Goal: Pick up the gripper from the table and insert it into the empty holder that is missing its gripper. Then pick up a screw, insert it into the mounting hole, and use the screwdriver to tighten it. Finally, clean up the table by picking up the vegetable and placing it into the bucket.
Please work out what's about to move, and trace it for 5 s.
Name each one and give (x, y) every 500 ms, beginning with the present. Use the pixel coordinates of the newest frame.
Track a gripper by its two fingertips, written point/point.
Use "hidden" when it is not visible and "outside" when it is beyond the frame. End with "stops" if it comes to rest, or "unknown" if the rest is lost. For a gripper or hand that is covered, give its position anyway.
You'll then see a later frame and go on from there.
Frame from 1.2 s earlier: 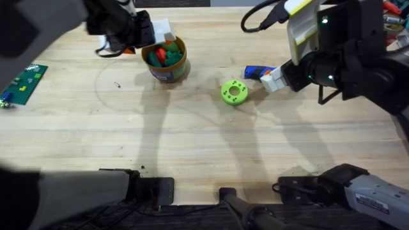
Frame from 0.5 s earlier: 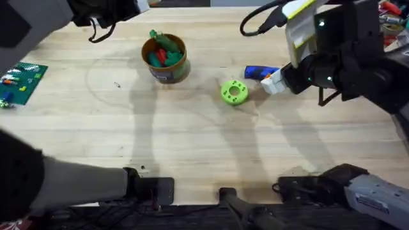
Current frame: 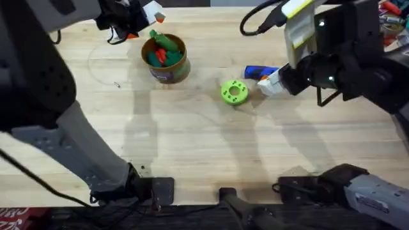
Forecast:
dark green toy vegetable: (154, 35) (154, 35) (151, 36) (145, 34) (137, 26) (150, 41) (163, 57) (164, 54) (165, 51) stops
left gripper: (137, 37)/(161, 22) (145, 43)/(160, 33) (148, 40)/(153, 36) (142, 35)/(149, 32) (132, 23)/(141, 22) (146, 40)/(154, 38) (159, 57)/(166, 55) (138, 57)/(164, 57) (117, 58)/(161, 59) stops
right gripper: (262, 77)/(302, 66) (262, 77)/(302, 66) (262, 77)/(302, 66) (262, 77)/(302, 66) (262, 77)/(302, 66) (262, 77)/(302, 66) (262, 77)/(302, 66) (264, 71)/(305, 61) (267, 65)/(309, 55) (278, 57)/(321, 49) (291, 49)/(337, 42)

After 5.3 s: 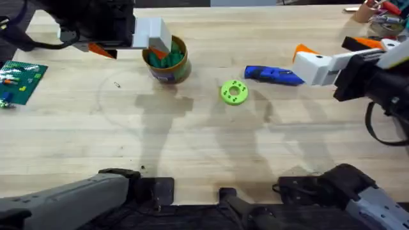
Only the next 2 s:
left gripper: (116, 59)/(162, 59) (118, 62)/(164, 62) (117, 64)/(163, 63) (113, 63)/(157, 61) (111, 64)/(153, 64)
right gripper: (299, 45)/(346, 38) (300, 48)/(346, 42) (302, 54)/(345, 49) (302, 61)/(344, 56) (303, 67)/(341, 63)

